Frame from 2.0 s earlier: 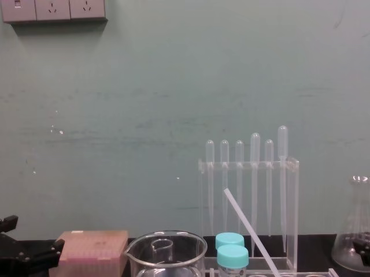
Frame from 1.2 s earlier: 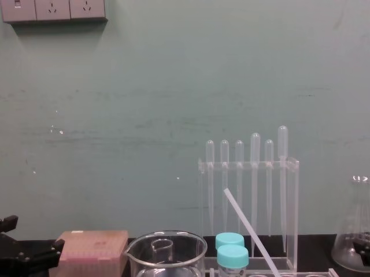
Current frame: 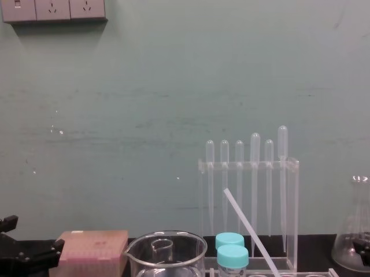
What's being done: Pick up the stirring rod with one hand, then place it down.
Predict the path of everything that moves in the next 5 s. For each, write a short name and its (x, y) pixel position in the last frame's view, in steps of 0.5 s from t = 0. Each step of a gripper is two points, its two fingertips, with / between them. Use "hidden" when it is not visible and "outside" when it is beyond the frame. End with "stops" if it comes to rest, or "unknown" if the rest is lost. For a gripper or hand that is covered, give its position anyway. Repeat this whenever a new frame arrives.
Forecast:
white stirring rod: (267, 257) (267, 257) (267, 257) (267, 257) (267, 257) (267, 257) (267, 257) (270, 247) (274, 236) (280, 219) (295, 177)
right gripper: (356, 244)/(369, 219) (331, 216)/(369, 192) (268, 185)/(299, 167) (231, 216)/(258, 194) (217, 222)/(243, 204) (217, 223)/(241, 206) (218, 224)/(239, 209) (227, 208)/(243, 197) (238, 192)/(248, 185) (250, 170)/(256, 166) (270, 126)/(276, 123)

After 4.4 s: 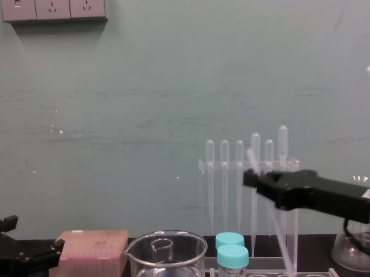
white stirring rod: (277, 228) (292, 185) (308, 143) (323, 100) (319, 107) (314, 110) (313, 111) (313, 112) (311, 118) (305, 145) (298, 173)
right gripper: (246, 179)/(252, 175) (266, 135)/(272, 131) (285, 91)/(292, 88) (305, 47)/(312, 44) (300, 53)/(306, 51) (294, 58)/(301, 55) (294, 58)/(300, 56) (293, 59)/(300, 57) (292, 65)/(298, 63) (284, 92)/(291, 90) (277, 120)/(283, 117)

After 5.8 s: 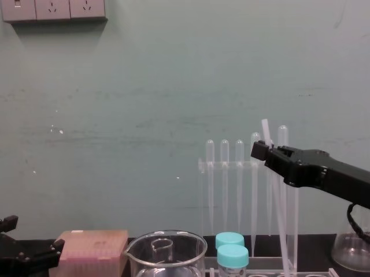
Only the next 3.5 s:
white stirring rod: (278, 204) (275, 225) (273, 235) (271, 244) (270, 253) stops
right gripper: (254, 151)/(261, 148) (250, 174)/(256, 171) (248, 184)/(255, 181) (246, 194)/(255, 190) (242, 203)/(255, 197) (250, 202)/(276, 193) (314, 201)/(351, 188) (349, 241)/(369, 218)

